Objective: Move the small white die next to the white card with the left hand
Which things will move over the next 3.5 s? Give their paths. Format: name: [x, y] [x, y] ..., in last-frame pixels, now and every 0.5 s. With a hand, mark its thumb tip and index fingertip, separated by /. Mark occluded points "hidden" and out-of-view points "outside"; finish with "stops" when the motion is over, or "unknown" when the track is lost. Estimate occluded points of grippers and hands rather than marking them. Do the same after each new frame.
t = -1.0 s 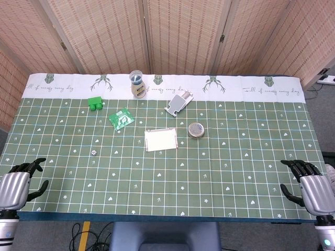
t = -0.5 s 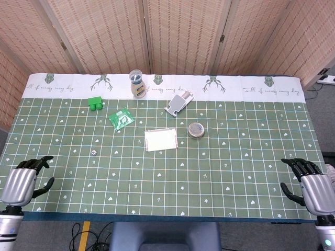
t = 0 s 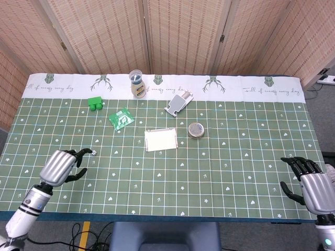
small white die: [94, 153] [94, 153] [94, 153] [94, 153] [93, 152] [94, 151] [111, 147] [137, 146]
left robot hand: [86, 169]/[92, 152] [94, 163]/[101, 148] [95, 160]/[100, 149] [93, 157]/[96, 149] [93, 155]/[95, 149] [94, 154]/[95, 148] [111, 150]/[111, 143] [106, 143]/[108, 114]

